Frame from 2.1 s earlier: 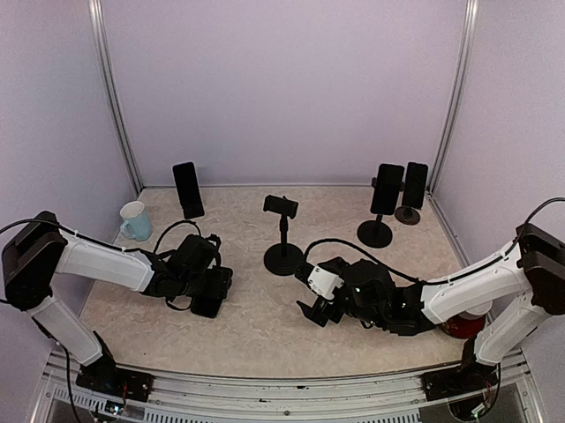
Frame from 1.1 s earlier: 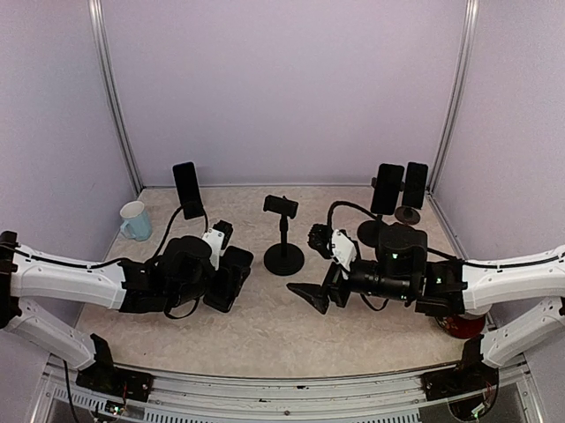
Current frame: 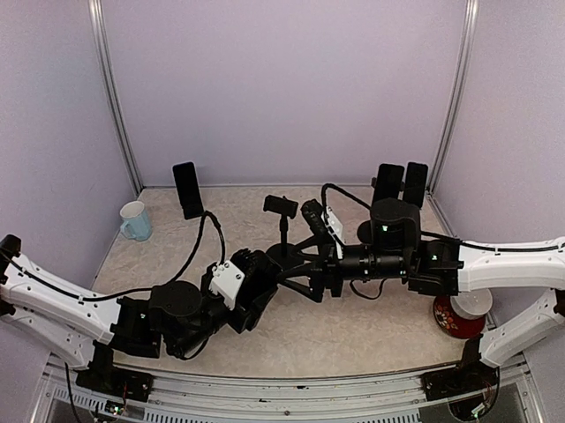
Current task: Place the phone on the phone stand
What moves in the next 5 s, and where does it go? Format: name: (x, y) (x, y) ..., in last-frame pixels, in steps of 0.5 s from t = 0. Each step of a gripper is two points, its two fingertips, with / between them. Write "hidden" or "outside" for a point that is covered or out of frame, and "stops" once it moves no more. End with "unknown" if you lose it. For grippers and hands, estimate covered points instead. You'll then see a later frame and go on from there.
black smartphone: (256, 288) (256, 289) (255, 289) (256, 288) (258, 286) (260, 283) (261, 281) (262, 282) (264, 283) (267, 281) (272, 265)
left gripper: (260, 278)/(269, 292) (260, 278)/(269, 293) (259, 278)/(268, 293) (247, 270)/(274, 293) (238, 264)/(278, 289) (233, 261)/(278, 283) (232, 260)/(278, 280) stops
right gripper: (275, 278)/(292, 249) (269, 278)/(275, 260) (266, 271)/(268, 264) (268, 271)/(270, 265) (271, 271)/(272, 266) (273, 269)/(274, 264) (274, 268)/(275, 263) (276, 269)/(277, 264) (277, 270)/(278, 265) (280, 269)/(281, 263) (288, 254)/(289, 248)

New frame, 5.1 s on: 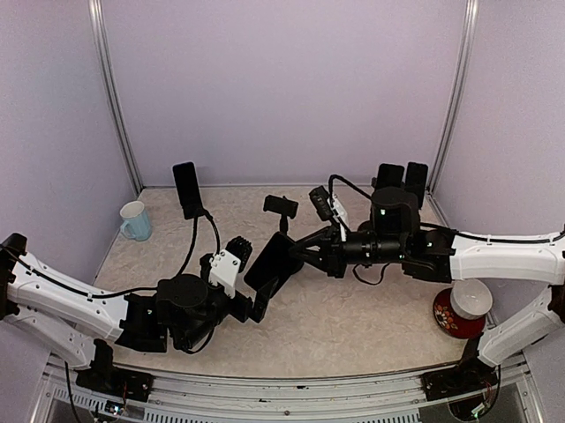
black smartphone: (273, 263) (279, 250) (278, 227) (273, 225) (273, 231) (277, 234) (279, 236) (277, 237) (282, 239) (306, 242) (335, 245)
left gripper: (232, 259)/(278, 278) (228, 242)/(270, 263) (243, 206)/(272, 236) (261, 221)/(272, 237) (270, 239)/(273, 244) (273, 241)/(276, 246) (275, 243)/(278, 248) (274, 239)/(279, 247) (268, 219)/(279, 241) (255, 181)/(267, 207) (258, 180)/(268, 200)
right gripper: (289, 252)/(290, 247) (293, 237)/(294, 232) (291, 211)/(292, 206) (288, 207)/(288, 202) (285, 208)/(284, 200) (282, 203)/(280, 191) (279, 202)/(276, 186) (275, 211)/(272, 200) (277, 212)/(278, 206) (299, 218)/(299, 212) (328, 222)/(330, 218)

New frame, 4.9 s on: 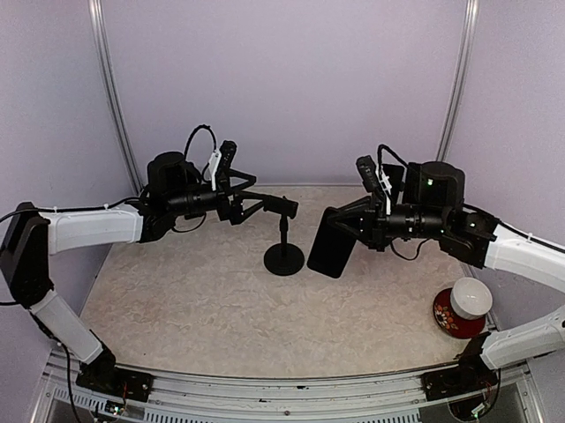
black smartphone: (334, 243) (341, 249) (340, 252) (338, 254) (337, 257) (330, 259) (312, 251) (294, 256) (292, 262) stops
black clamp phone stand with round base: (283, 237) (283, 237) (283, 237) (283, 237) (284, 238) (284, 240) (292, 257) (296, 280) (297, 284) stops
left gripper: (256, 179)/(267, 201) (264, 182)/(269, 196) (270, 195)/(272, 203) (274, 203)/(274, 207) (275, 203)/(275, 207) (281, 206)/(281, 211) (288, 220)/(287, 227) (286, 235)/(284, 246) (284, 238)/(283, 251) (282, 240)/(281, 253) (281, 242)/(279, 254)
right gripper: (327, 220)/(328, 216) (335, 228)/(336, 223) (334, 230)/(335, 225) (332, 232)/(334, 227) (330, 235)/(332, 229) (321, 238)/(323, 233) (304, 230)/(305, 224) (285, 234)/(286, 228) (283, 239)/(284, 234) stops

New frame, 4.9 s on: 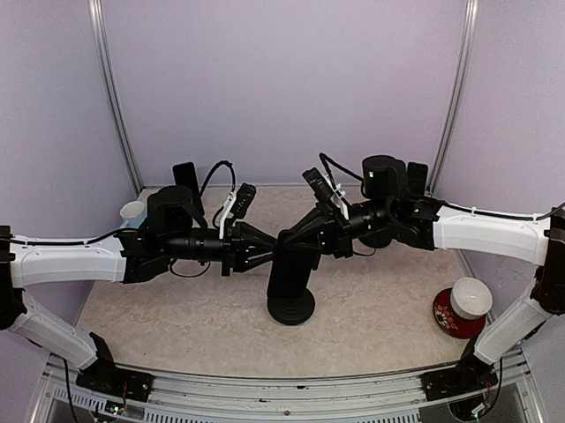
black smartphone: (291, 265) (290, 264) (290, 263) (289, 262) (293, 264) (292, 263) (290, 262) (291, 260) (294, 257) (298, 254) (302, 252)
left gripper: (281, 242)/(279, 254) (280, 244)/(278, 254) (278, 245)/(278, 253) (277, 246)/(277, 253) (275, 226)/(282, 244) (266, 213)/(278, 237) (254, 203)/(270, 230) (253, 204)/(273, 231) (258, 207)/(282, 235) (263, 211)/(291, 239) (269, 215)/(300, 242)
right gripper: (283, 243)/(284, 238) (282, 242)/(283, 237) (281, 241)/(282, 236) (280, 240)/(281, 234) (283, 241)/(284, 236) (280, 240)/(282, 234) (276, 238)/(278, 231) (280, 233)/(286, 224) (290, 225)/(305, 210) (298, 219)/(318, 203) (305, 218)/(325, 203)

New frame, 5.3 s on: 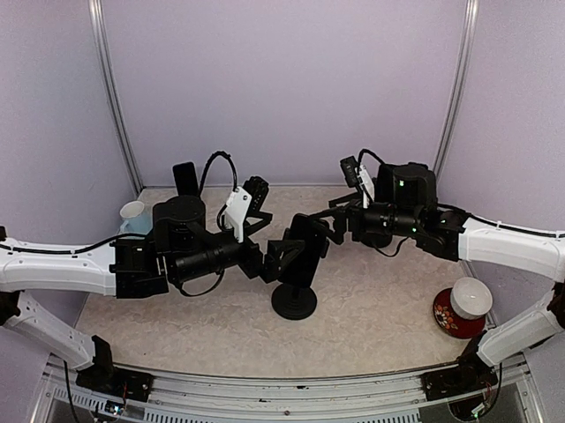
black smartphone: (304, 251) (307, 250) (312, 249) (319, 252) (326, 257) (328, 258) (328, 259) (325, 260) (324, 260) (314, 255) (283, 237)
black clamp phone stand with round base: (298, 277) (302, 277) (307, 277) (310, 278) (312, 279) (313, 280) (313, 280) (312, 280) (312, 280) (307, 276) (284, 258)
left gripper: (272, 217)/(305, 244) (272, 216)/(305, 243) (272, 216)/(306, 241) (271, 215)/(305, 240) (270, 215)/(305, 240) (260, 211)/(295, 233) (250, 210)/(285, 227) (242, 211)/(277, 227) (234, 212)/(269, 227) (219, 213)/(255, 224) (186, 212)/(221, 217)
right gripper: (308, 217)/(328, 203) (309, 217)/(330, 204) (311, 218)/(332, 204) (312, 218)/(332, 204) (313, 219)/(332, 204) (311, 220)/(333, 206) (308, 223)/(335, 207) (302, 230)/(330, 214) (296, 237)/(323, 220) (283, 235)/(310, 216) (249, 220)/(275, 202)

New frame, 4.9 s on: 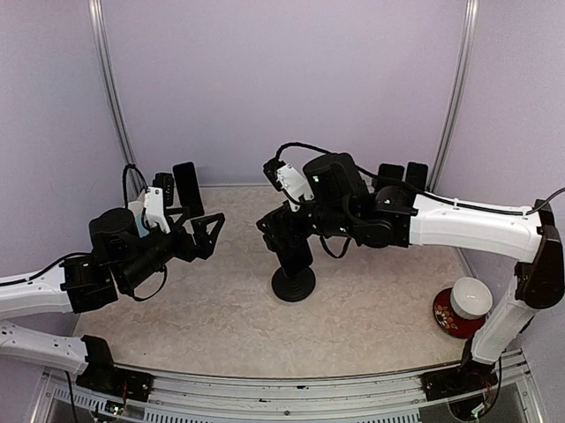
black smartphone: (290, 241) (243, 215) (237, 201) (235, 199) (233, 198) stops
black clamp phone stand with round base: (291, 263) (249, 236) (243, 221) (240, 219) stops
left gripper: (189, 211)/(224, 217) (172, 217)/(208, 219) (164, 219)/(198, 220) (163, 223)/(197, 223) (163, 227)/(196, 226) (162, 229)/(195, 227) (162, 230)/(195, 228) (163, 227)/(197, 226) (150, 219)/(174, 214) (137, 220)/(156, 215) (124, 218)/(143, 211)
right gripper: (257, 224)/(283, 205) (212, 200)/(236, 186) (209, 182)/(232, 174) (210, 179)/(233, 173) (210, 176)/(235, 172) (207, 171)/(235, 169) (215, 176)/(243, 170) (311, 180)/(345, 164) (397, 205)/(421, 202) (423, 218)/(442, 216) (435, 223)/(454, 221)

